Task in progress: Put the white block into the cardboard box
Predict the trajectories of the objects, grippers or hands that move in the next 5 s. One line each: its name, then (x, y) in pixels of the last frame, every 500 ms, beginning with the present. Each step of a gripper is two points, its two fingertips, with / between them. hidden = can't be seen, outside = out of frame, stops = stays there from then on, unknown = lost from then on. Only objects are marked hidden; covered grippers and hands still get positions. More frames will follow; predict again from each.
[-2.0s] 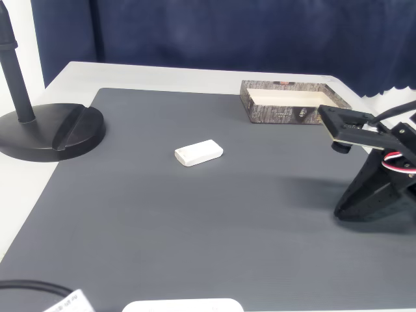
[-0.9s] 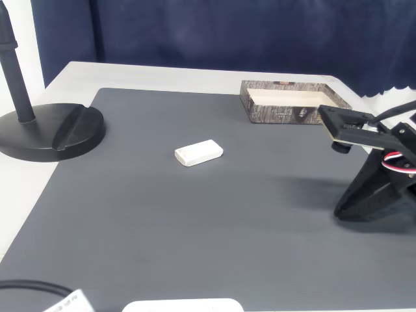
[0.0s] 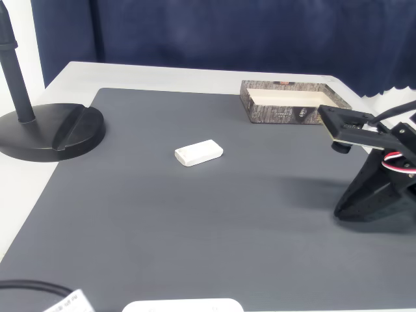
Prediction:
black robot gripper: (335, 213)/(339, 218) (337, 212)/(341, 216) (338, 210)/(342, 215) (331, 203)/(336, 208) (295, 174)/(299, 178) (260, 144)/(263, 149) (232, 126)/(235, 131) (219, 124)/(221, 129) (205, 123)/(207, 127) (197, 123)/(200, 127) (191, 125)/(195, 128)

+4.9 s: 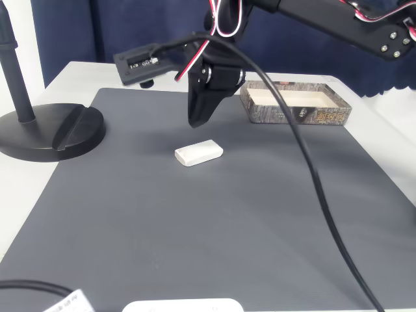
black robot gripper: (190, 123)/(194, 127) (194, 129)/(198, 132) (196, 133)/(201, 135) (197, 132)/(206, 139) (196, 129)/(216, 145) (196, 126)/(226, 152) (195, 132)/(224, 159) (195, 139)/(223, 165) (194, 142)/(220, 168) (194, 142)/(215, 164) (194, 142)/(210, 161)

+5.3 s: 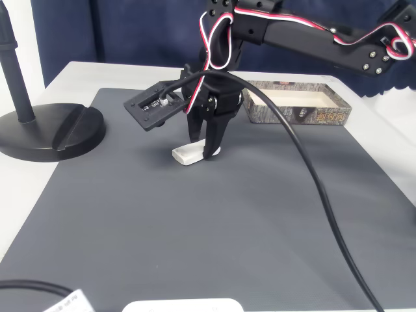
white block: (196, 151) (200, 152) (220, 136) (252, 111) (284, 93) (302, 83) (298, 84) (293, 86) (290, 90) (287, 98) (286, 102)
black robot gripper: (194, 142)/(207, 159) (198, 142)/(210, 158) (218, 126)/(230, 142) (251, 102)/(261, 117) (285, 86)/(292, 99) (304, 78)/(309, 88) (299, 79)/(304, 90) (294, 80)/(300, 92) (290, 84)/(296, 96) (288, 91)/(293, 103) (286, 95)/(291, 106)

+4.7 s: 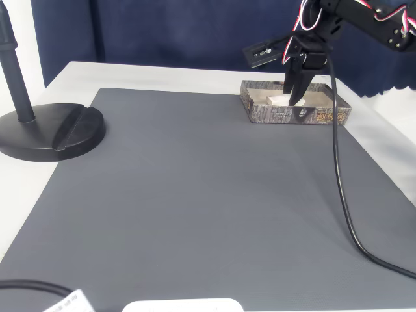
black robot gripper: (287, 94)/(291, 105) (286, 96)/(291, 107) (285, 98)/(290, 109) (283, 93)/(293, 109) (283, 86)/(297, 107) (292, 86)/(302, 101) (301, 86)/(306, 95) (310, 95)/(312, 99) (321, 136)/(324, 141) (332, 177)/(336, 183) (332, 199)/(337, 205)

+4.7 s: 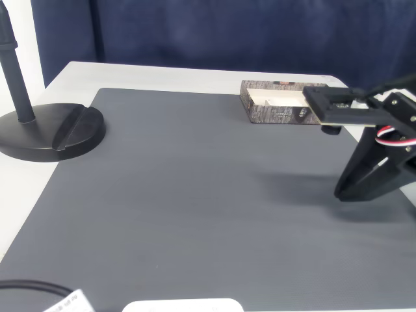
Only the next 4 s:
black robot gripper: (336, 193)/(341, 200) (330, 202)/(334, 208) (327, 208)/(332, 214) (330, 209)/(335, 215) (331, 210)/(336, 216) stops

